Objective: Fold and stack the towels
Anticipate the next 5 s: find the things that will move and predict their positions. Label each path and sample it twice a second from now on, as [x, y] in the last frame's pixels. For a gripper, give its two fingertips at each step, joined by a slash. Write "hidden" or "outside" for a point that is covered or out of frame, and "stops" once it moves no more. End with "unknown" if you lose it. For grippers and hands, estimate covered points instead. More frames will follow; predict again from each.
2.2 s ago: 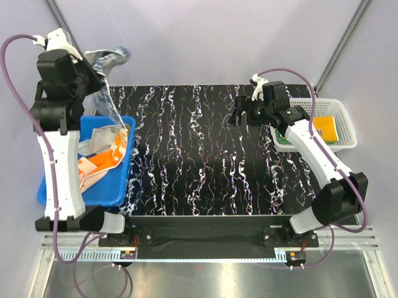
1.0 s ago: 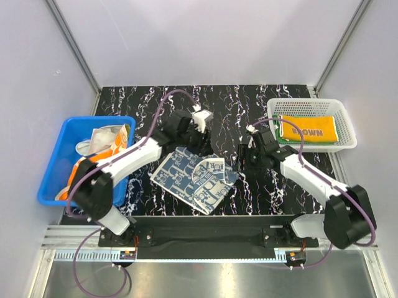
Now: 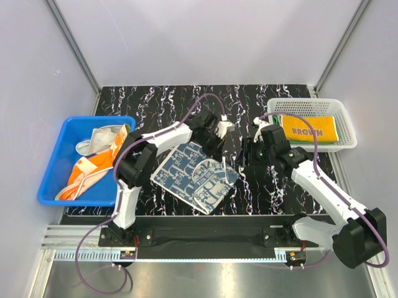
blue and white patterned towel: [195, 176] [180, 163] [180, 165] [183, 166] [183, 166] [183, 166] [183, 166] [184, 166] [186, 163] stops
robot's left gripper: [221, 161]/[221, 161] [177, 130]/[177, 130] [183, 134]/[183, 134] [195, 141]/[195, 141] [197, 142]/[197, 142] [200, 140]/[200, 140] [201, 140]/[201, 140] [193, 144]/[197, 145] [184, 151]/[189, 153] [172, 143]/[178, 146] [187, 151]/[194, 155]
robot's right gripper: [235, 162]/[247, 161] [221, 146]/[229, 145] [201, 148]/[209, 143] [193, 139]/[194, 136] [197, 139]/[198, 134] [201, 138]/[201, 134] [200, 139]/[201, 137] [203, 136]/[203, 136] [215, 127]/[215, 127] [217, 120]/[217, 120] [218, 126]/[218, 126]

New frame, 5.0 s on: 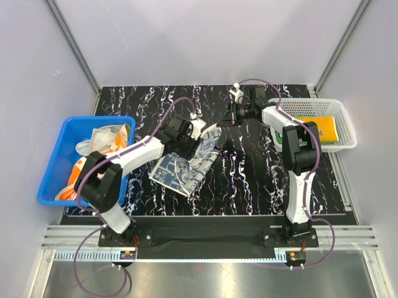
blue and white patterned towel: [188, 161] [188, 161] [188, 161] [188, 160] [195, 132] [217, 108] [231, 144] [216, 149] [215, 140] [216, 147] [217, 152]
robot's left gripper: [187, 151]/[194, 155] [185, 153]/[191, 159] [182, 150]/[186, 153] [179, 149]/[179, 149] [183, 104]/[183, 104] [182, 101]/[182, 101] [191, 123]/[191, 123] [186, 100]/[186, 100] [190, 105]/[190, 105] [195, 135]/[195, 135] [196, 158]/[196, 158]
robot's right gripper: [218, 126]/[218, 126] [218, 126]/[218, 126] [218, 126]/[218, 126] [218, 127]/[218, 127] [232, 96]/[232, 96] [256, 87]/[256, 87] [268, 100]/[268, 100] [235, 87]/[235, 87] [231, 94]/[231, 94] [241, 116]/[241, 116] [243, 139]/[243, 139]

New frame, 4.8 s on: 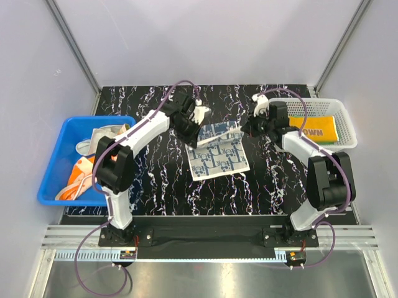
blue and white patterned towel: [217, 151] [216, 154] [215, 156] [214, 157] [211, 158] [210, 158] [208, 158] stops
robot's left gripper: [196, 147]/[196, 147] [197, 165]/[198, 166] [188, 161]/[193, 163] [184, 137]/[187, 137] [179, 128]/[181, 128] [175, 152]/[179, 152] [174, 168]/[180, 168] [177, 169]/[179, 169] stops
robot's right gripper: [242, 129]/[242, 129] [243, 144]/[246, 144] [240, 149]/[246, 150] [233, 163]/[237, 164] [232, 156]/[237, 157] [235, 164]/[239, 164] [231, 168]/[233, 169] stops

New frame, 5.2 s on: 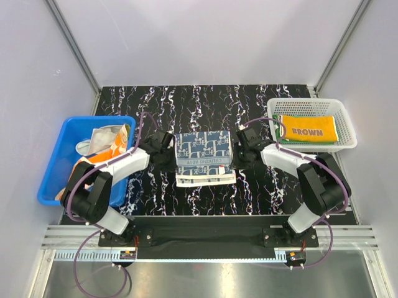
blue and white patterned towel: [205, 159] [205, 159] [204, 159] [203, 159] [203, 159] [203, 159] [203, 160] [201, 167] [202, 167] [203, 170] [204, 171]
robot's left gripper: [177, 171]/[178, 171] [174, 179]/[179, 178] [173, 180]/[178, 179] [174, 177]/[177, 176] [176, 175]/[176, 175] [176, 174]/[176, 174] [177, 167]/[177, 167] [176, 190]/[176, 190] [177, 188]/[177, 188] [178, 196]/[178, 196] [171, 190]/[178, 190]
robot's right gripper: [230, 168]/[234, 168] [229, 170]/[232, 171] [229, 171]/[229, 171] [228, 172]/[231, 172] [229, 172]/[229, 172] [228, 169]/[228, 169] [228, 162]/[228, 162] [232, 179]/[232, 179] [232, 174]/[232, 174] [235, 185]/[235, 185] [232, 185]/[236, 185]

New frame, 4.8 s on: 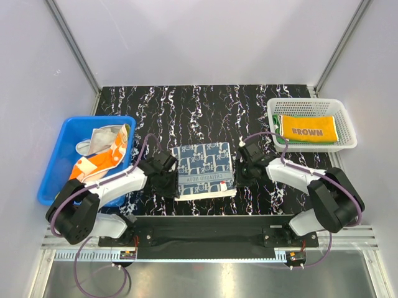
blue and white patterned towel: [204, 171] [204, 171] [204, 171] [202, 170] [200, 168] [201, 166] [202, 165] [202, 165] [202, 163] stops
robot's left gripper: [173, 196]/[179, 196] [179, 167]/[186, 166] [181, 139]/[187, 141] [176, 149]/[182, 152] [173, 146]/[180, 149] [168, 137]/[175, 140] [168, 141]/[175, 144] [172, 139]/[176, 141] [175, 145]/[175, 145] [175, 135]/[175, 135] [175, 146]/[175, 146]
robot's right gripper: [233, 186]/[236, 186] [230, 188]/[233, 189] [214, 143]/[222, 140] [224, 146]/[230, 143] [221, 143]/[225, 140] [222, 141]/[222, 141] [225, 140]/[225, 140] [225, 140]/[225, 140] [225, 139]/[225, 139] [229, 130]/[229, 130] [232, 143]/[232, 143]

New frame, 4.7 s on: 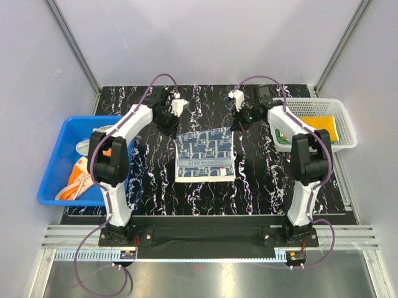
blue and white patterned towel: [205, 156] [205, 164] [205, 169] [206, 171] [205, 171] [204, 171] [203, 171] [203, 171] [203, 171] [226, 154] [252, 135]
robot's left gripper: [175, 138]/[175, 138] [176, 156]/[176, 156] [177, 174]/[177, 174] [175, 176]/[179, 178] [180, 166]/[184, 167] [173, 174]/[180, 174] [183, 172]/[189, 172] [180, 181]/[186, 181] [178, 180]/[184, 180] [155, 144]/[166, 144] [154, 150]/[164, 151]
robot's right gripper: [231, 130]/[231, 130] [234, 151]/[234, 151] [233, 165]/[233, 165] [233, 173]/[237, 171] [226, 171]/[230, 170] [224, 173]/[229, 174] [223, 165]/[234, 167] [223, 169]/[232, 170] [226, 173]/[226, 173] [236, 156]/[236, 156] [270, 129]/[270, 129]

